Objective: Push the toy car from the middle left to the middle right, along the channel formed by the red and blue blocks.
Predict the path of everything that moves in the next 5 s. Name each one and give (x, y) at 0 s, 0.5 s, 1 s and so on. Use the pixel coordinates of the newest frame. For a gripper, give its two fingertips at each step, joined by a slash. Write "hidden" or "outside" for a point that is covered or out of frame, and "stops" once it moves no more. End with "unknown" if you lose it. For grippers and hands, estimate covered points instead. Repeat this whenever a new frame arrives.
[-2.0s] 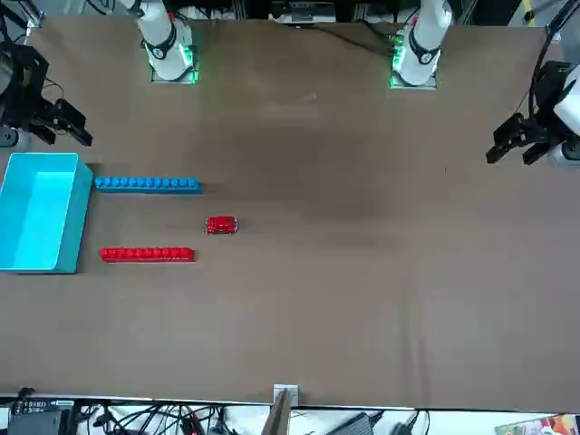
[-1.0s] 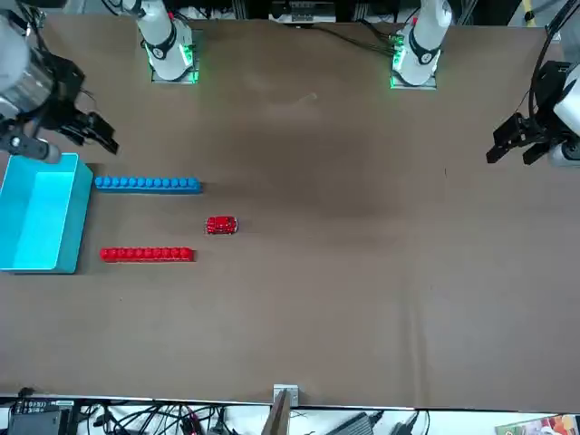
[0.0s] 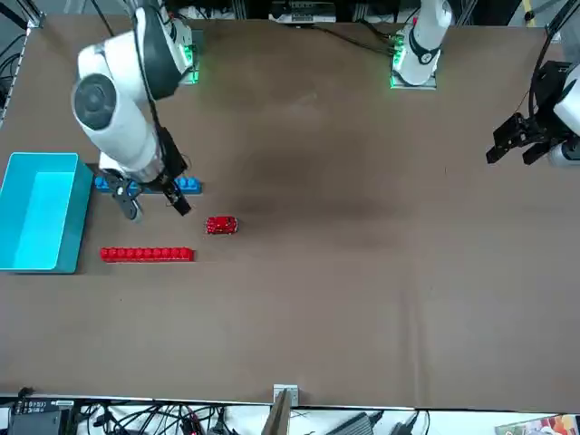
left gripper: (183, 215)/(189, 210) (186, 222)/(192, 217) (190, 229)/(194, 224) (193, 236)/(196, 231) (199, 232)/(201, 228) (200, 235)/(202, 229) (202, 236)/(204, 231) (204, 237)/(206, 232) (205, 237)/(207, 231) (207, 236)/(208, 230) (210, 235)/(211, 230)

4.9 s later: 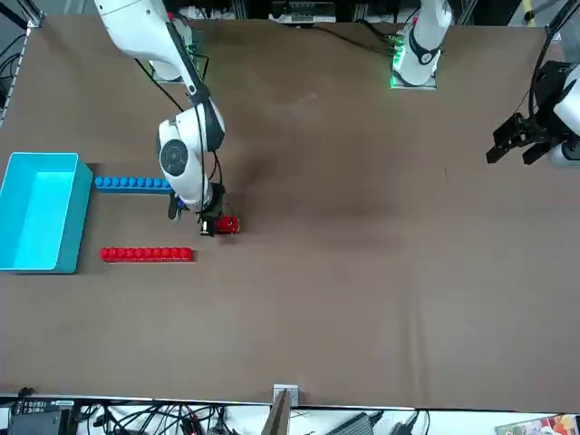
red toy car: (224, 225) (231, 225) (238, 225) (244, 225) (252, 226) (258, 226) (260, 227) (238, 227) (176, 227) (114, 231) (101, 232)
left gripper: (208, 236)/(210, 230) (215, 234)/(217, 229) (222, 234)/(224, 228) (229, 235)/(231, 229) (236, 235)/(238, 230) (243, 236)/(245, 231) (246, 240)/(248, 234) (248, 245)/(251, 240) (248, 239)/(251, 235) (242, 230)/(247, 226) (234, 226)/(240, 222)

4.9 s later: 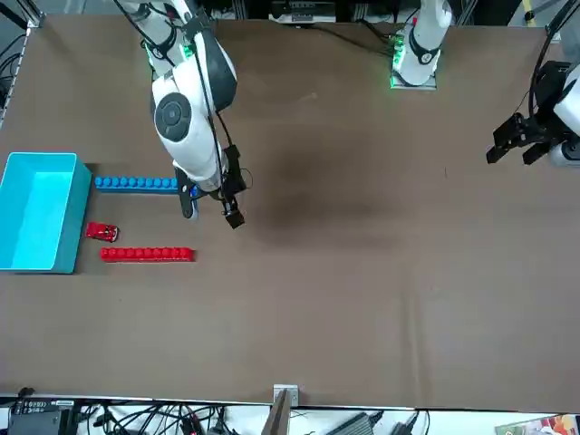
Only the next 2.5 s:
left gripper: (235, 227)/(241, 224) (227, 217)/(233, 213) (202, 196)/(207, 190) (165, 179)/(169, 174) (130, 169)/(133, 164) (107, 168)/(111, 162)

